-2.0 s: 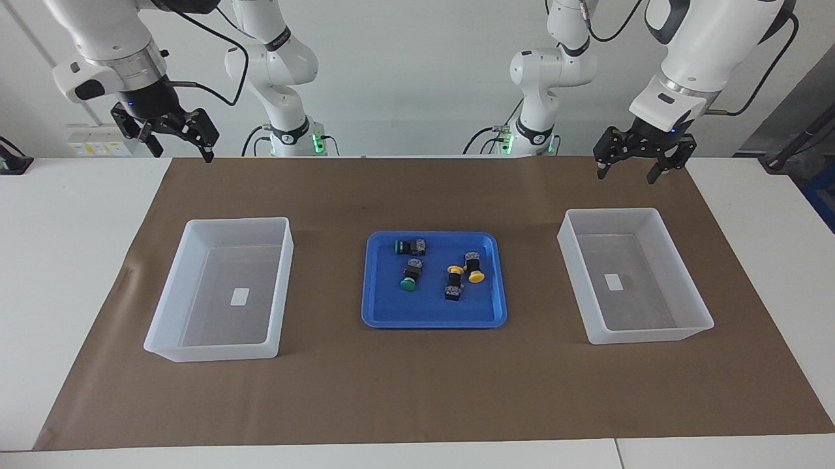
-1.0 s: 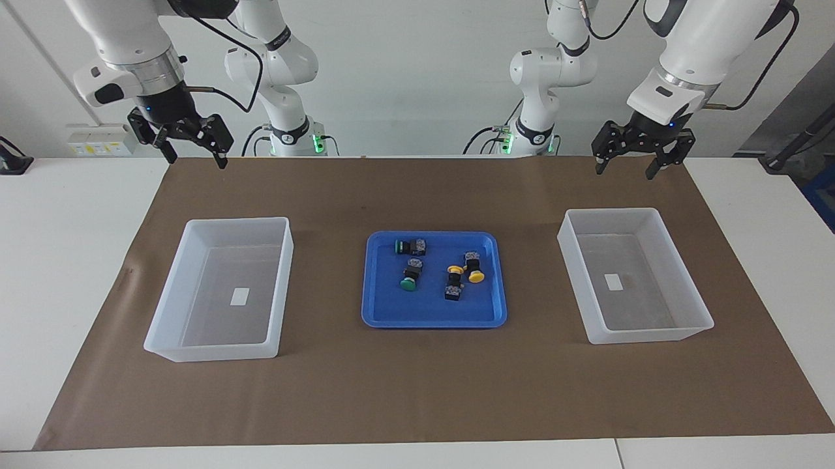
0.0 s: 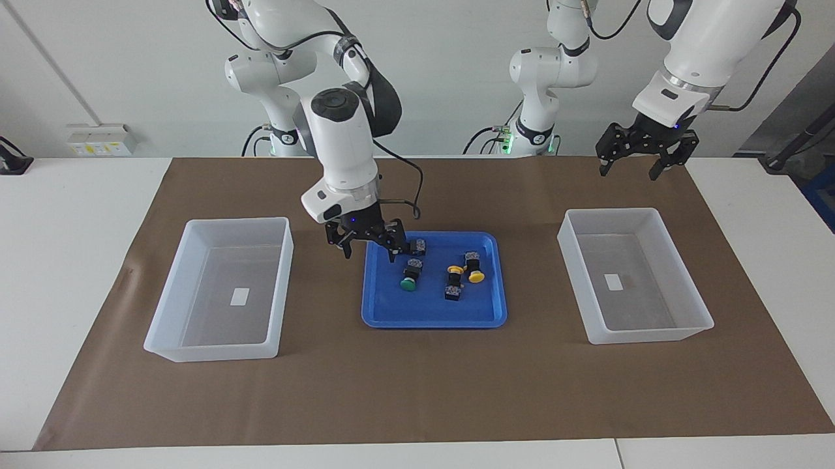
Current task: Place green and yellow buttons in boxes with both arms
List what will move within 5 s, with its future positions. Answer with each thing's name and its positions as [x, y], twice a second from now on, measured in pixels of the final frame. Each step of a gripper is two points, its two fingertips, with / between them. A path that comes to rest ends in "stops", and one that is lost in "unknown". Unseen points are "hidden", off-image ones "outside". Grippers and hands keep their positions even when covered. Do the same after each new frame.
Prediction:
green push button: [411, 274] [411, 274] [411, 274] [411, 274] [412, 275] [365, 269] [251, 273] [223, 290] [235, 299] stops
yellow push button: [474, 267] [474, 267] [474, 267] [474, 267] [474, 267] [474, 267] [474, 267] [488, 264] [543, 265] [612, 271] [665, 272]
robot's left gripper: [606, 172]/[652, 176] [603, 183]/[649, 187] [572, 210]/[617, 214] [520, 235]/[561, 237] [497, 254]/[534, 257] [463, 259]/[497, 266] [461, 266]/[482, 270] [474, 264]/[490, 266] [528, 263]/[546, 263] [602, 271]/[619, 270] [654, 270]/[673, 270]
robot's right gripper: [349, 255]/[390, 259] [390, 265]/[428, 267] [406, 272]/[442, 274] [399, 271]/[432, 274] [406, 274]/[422, 275] [364, 266]/[382, 269] [233, 265]/[253, 266] [218, 287]/[236, 288] [219, 289]/[240, 291] [213, 275]/[252, 279] [197, 221]/[240, 226]

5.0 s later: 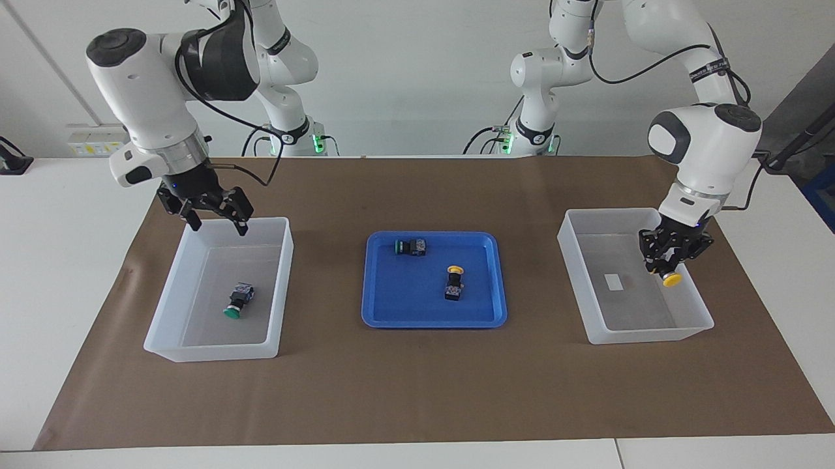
yellow push button: [665, 271] [662, 286] [650, 293] stops
yellow push button: [454, 283] [454, 283] [454, 283] [454, 283] [454, 283] [454, 283] [454, 283] [454, 283] [454, 283] [471, 279] [504, 273]
robot's left gripper: [653, 269]/[671, 270] [652, 284]/[670, 286] [641, 287]/[669, 290] [632, 268]/[674, 272] [576, 243]/[618, 247] [500, 250]/[539, 256] [455, 267]/[492, 275] [443, 285]/[476, 291] [445, 288]/[465, 292] [447, 289]/[463, 292] [495, 279]/[512, 281]
robot's right gripper: [199, 226]/[242, 231] [179, 180]/[225, 184] [174, 161]/[222, 163] [176, 162]/[223, 164] [174, 162]/[221, 163] [174, 161]/[221, 163] [187, 168]/[233, 171] [260, 201]/[300, 211] [296, 220]/[332, 232] [319, 226]/[351, 241] [357, 224]/[383, 243]

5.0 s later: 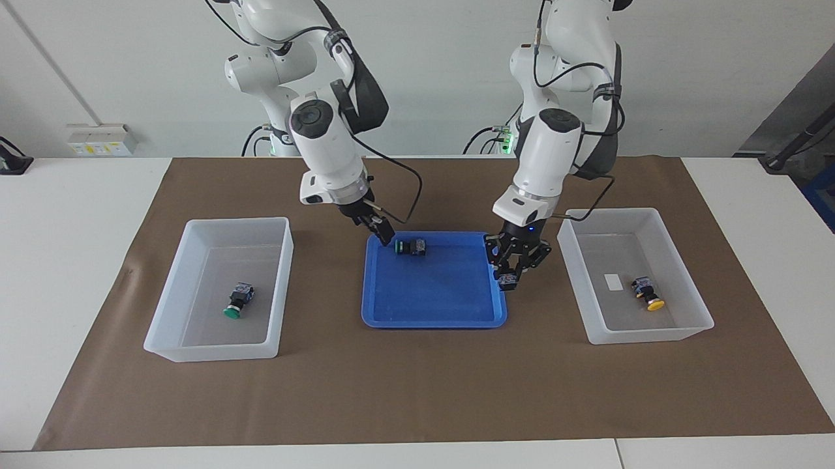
green push button: [410, 246] [410, 246] [410, 246] [410, 246] [410, 248] [411, 251] [412, 251] [413, 253] [376, 245] [293, 248] [229, 268]
yellow push button: [506, 272] [584, 270] [628, 275] [635, 292] [628, 298] [624, 303] stops
robot's left gripper: [499, 278]/[517, 279] [577, 274]/[595, 276] [622, 278]/[640, 280] [631, 298]/[648, 298] [619, 299]/[649, 301] [613, 285]/[654, 288] [589, 222]/[632, 228] [603, 178]/[652, 186] [602, 176]/[648, 183] [604, 170]/[651, 177] [608, 167]/[654, 172]
robot's right gripper: [363, 224]/[388, 243] [403, 228]/[430, 244] [407, 235]/[429, 245] [406, 239]/[427, 248] [409, 243]/[424, 249] [405, 243]/[429, 254] [404, 244]/[430, 261] [409, 252]/[422, 260] [387, 245]/[401, 252] [292, 246]/[310, 250] [222, 267]/[240, 268]

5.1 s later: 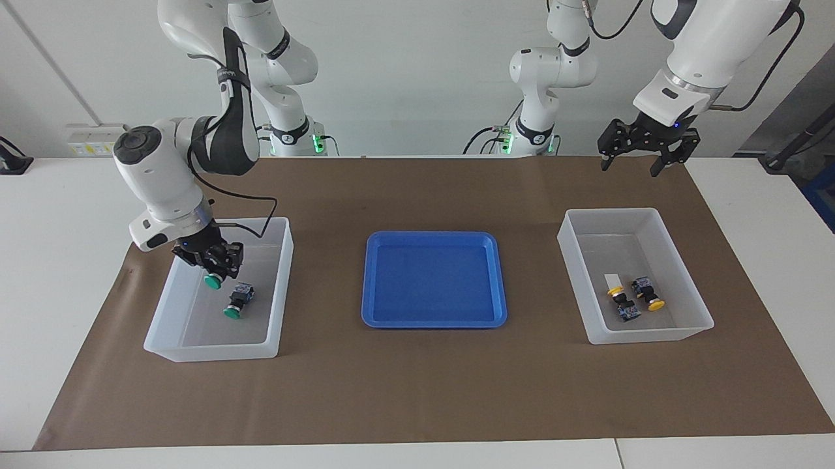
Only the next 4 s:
robot's right gripper: [216, 275]/[234, 276] [215, 285]/[239, 286] [205, 263]/[246, 266] [170, 206]/[215, 213] [151, 144]/[198, 150] [154, 145]/[200, 152] stops

